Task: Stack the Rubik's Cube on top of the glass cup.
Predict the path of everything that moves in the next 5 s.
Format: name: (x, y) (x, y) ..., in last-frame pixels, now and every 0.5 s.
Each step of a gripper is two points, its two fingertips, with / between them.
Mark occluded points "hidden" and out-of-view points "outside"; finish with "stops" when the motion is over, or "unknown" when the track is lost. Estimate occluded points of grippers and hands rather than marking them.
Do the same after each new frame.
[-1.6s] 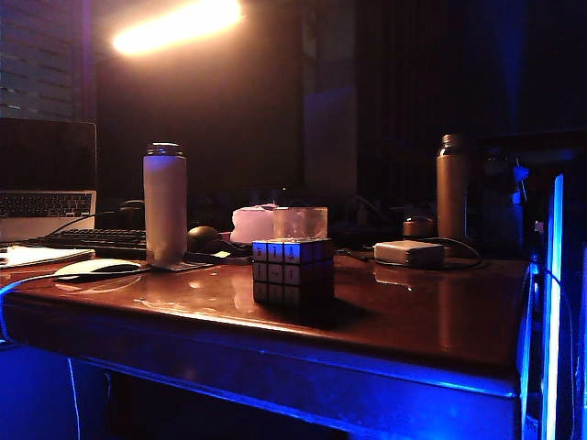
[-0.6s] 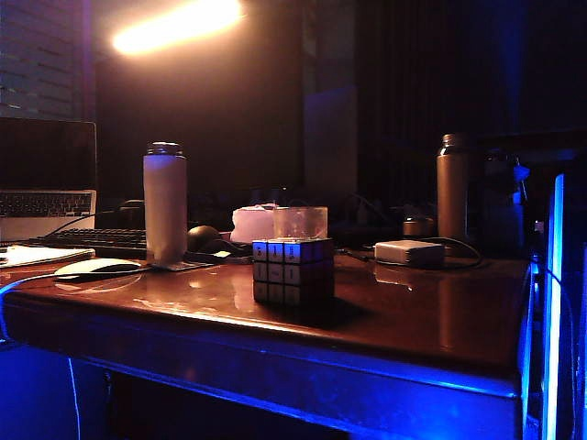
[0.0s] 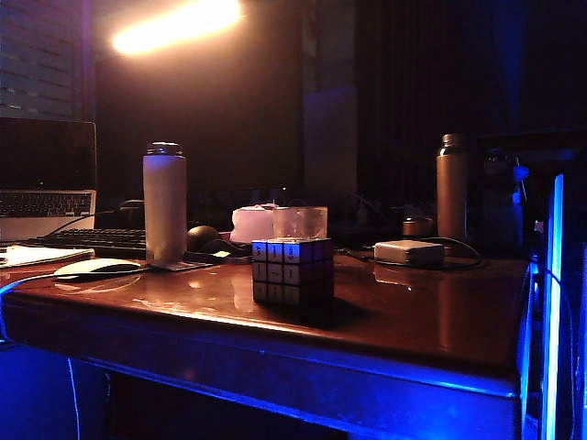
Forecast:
Rubik's Cube: (293, 272) (293, 272) (293, 272) (293, 272) (293, 272) (294, 272) (299, 249) (298, 191) (309, 141) (309, 140) (305, 154)
robot's right gripper: outside (404, 99)/(406, 101) (314, 145)/(316, 146) (267, 217)/(312, 218) (257, 240)/(303, 236) (260, 280)/(307, 270) (273, 279)/(304, 272) (273, 202)/(306, 195) (284, 139)/(318, 131) (290, 150)/(323, 141) (286, 155)/(317, 147)

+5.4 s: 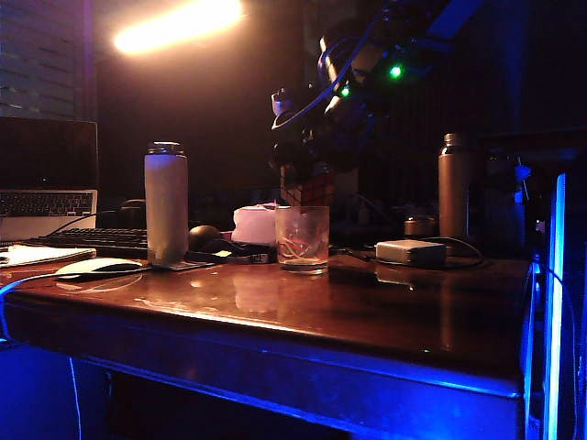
robot's right gripper: (286, 187)/(317, 178) (282, 191)/(312, 182) (280, 206)/(324, 191) (278, 174)/(324, 161) (321, 31)/(326, 31) outside outside outside (532, 24)/(535, 25) (529, 70)/(533, 71) (564, 206)/(568, 206)

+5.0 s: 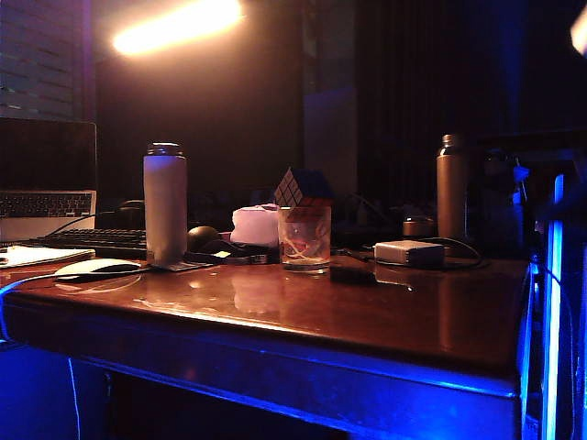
robot's right gripper: (566, 210)/(570, 211) outside outside outside outside outside outside outside stops

